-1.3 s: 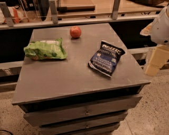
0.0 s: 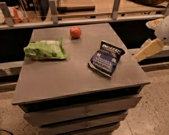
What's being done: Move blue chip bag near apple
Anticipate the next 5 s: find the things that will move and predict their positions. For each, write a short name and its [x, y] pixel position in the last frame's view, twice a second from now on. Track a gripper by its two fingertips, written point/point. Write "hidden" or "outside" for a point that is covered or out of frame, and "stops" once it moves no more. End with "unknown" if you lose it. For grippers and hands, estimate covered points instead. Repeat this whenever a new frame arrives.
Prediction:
blue chip bag: [106, 59] [106, 59] [106, 59] [106, 59] [106, 59] [106, 59] [106, 59] [105, 57] [106, 54] [108, 51] [111, 46]
robot gripper: [133, 60]/[135, 54] [125, 56]/[127, 51] [117, 52]/[120, 49] [115, 55]/[118, 51] [113, 59]/[116, 54] [110, 62]/[114, 56] [107, 64]/[112, 56] [107, 62]/[111, 55] [108, 58]/[111, 54] [110, 53]/[112, 51] [114, 48]/[116, 47]

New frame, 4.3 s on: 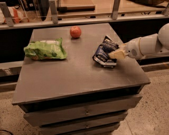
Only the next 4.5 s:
blue chip bag: [106, 52] [110, 48] [109, 42] [105, 37] [102, 31] [98, 30] [95, 31] [92, 31] stops
robot gripper: [109, 55]/[111, 53] [113, 50]/[115, 48] [112, 44]/[114, 43] [108, 39]/[110, 37] [105, 33]/[107, 31] [101, 32]/[103, 30] [98, 32]/[100, 30] [95, 32]/[97, 31] [94, 32]/[96, 31] [93, 33]/[97, 30]

